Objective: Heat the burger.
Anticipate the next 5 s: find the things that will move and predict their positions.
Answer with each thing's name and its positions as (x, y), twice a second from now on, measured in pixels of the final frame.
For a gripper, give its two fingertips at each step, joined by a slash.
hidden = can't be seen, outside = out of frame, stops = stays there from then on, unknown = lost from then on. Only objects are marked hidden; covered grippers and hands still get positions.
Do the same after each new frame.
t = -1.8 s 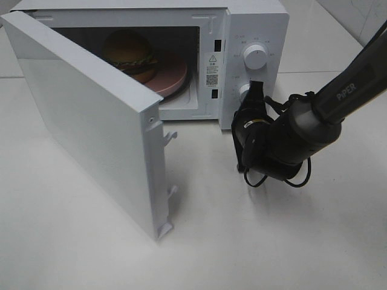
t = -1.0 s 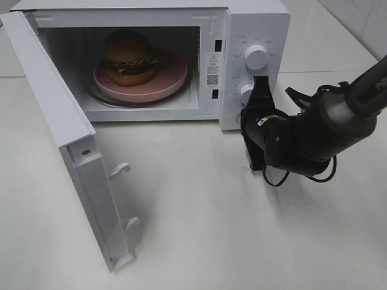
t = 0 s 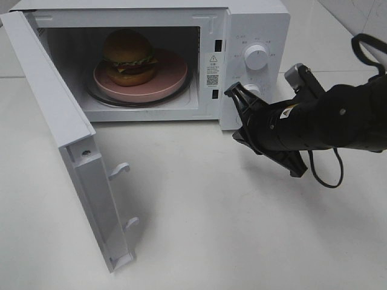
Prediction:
right gripper: (235, 137)/(237, 133) (258, 156)/(261, 152) (306, 162)/(310, 159) (311, 165)/(312, 160) (285, 164)/(286, 148) (264, 156)/(269, 127) (238, 147)/(245, 107) (193, 129)/(199, 91) (170, 121)/(177, 83) (158, 114)/(164, 80) (158, 108)/(163, 84)

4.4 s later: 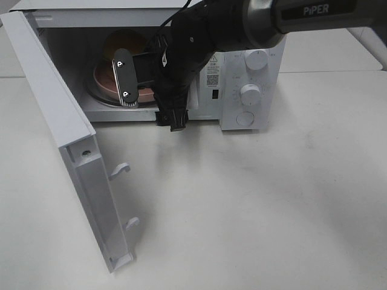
burger: (129, 58) (132, 57) (135, 57) (137, 56) (137, 57) (131, 65) (125, 72) (152, 91) (180, 108) (213, 116) (233, 121)
pink plate: (140, 76) (144, 75) (147, 75) (150, 74) (150, 76) (146, 83) (141, 90) (171, 111) (201, 130) (237, 142) (259, 149)
right gripper: (158, 115)/(164, 80) (158, 109)/(163, 83) (158, 103)/(161, 86) (158, 97)/(160, 89) (158, 98)/(160, 91) (162, 105)/(163, 98) (167, 111)/(167, 104) (204, 133)/(204, 126) (241, 156)/(240, 149) (274, 182)/(272, 176) (294, 198)/(290, 192)

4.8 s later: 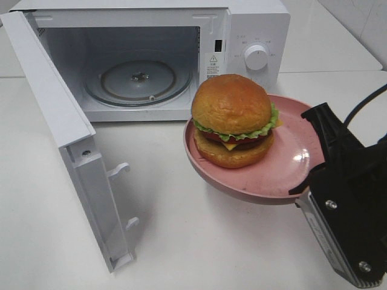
pink plate: (259, 149) hidden hidden hidden hidden hidden hidden hidden (386, 208) stops
right gripper: (294, 198)/(290, 192) outside outside outside (386, 199)/(386, 192) (386, 209)/(386, 202) (386, 217)/(386, 210) (372, 226)/(386, 211) (363, 216)/(386, 197) (352, 190)/(386, 169) (366, 179)/(386, 159)

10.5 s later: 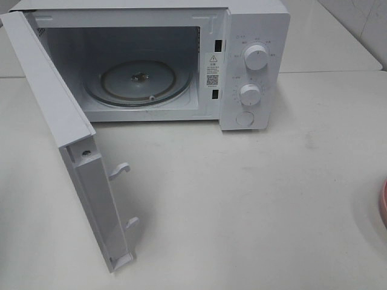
white microwave door: (70, 133) (70, 133) (70, 133) (70, 133) (88, 120) (111, 100) (118, 84) (120, 75) (121, 74) stops
left gripper: outside outside outside (31, 117)/(34, 121) (61, 110)/(64, 115) (95, 83)/(98, 88) (123, 68)/(127, 72) (138, 60)/(143, 63) (153, 71)/(157, 73) (167, 82)/(172, 84) (157, 99)/(161, 100)

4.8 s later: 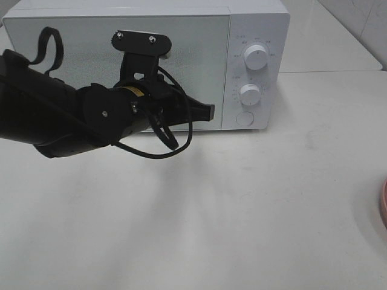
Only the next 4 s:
left gripper: (176, 88)/(180, 91) (129, 114)/(133, 115) (82, 140)/(86, 139) (44, 161)/(48, 158) outside outside outside outside outside

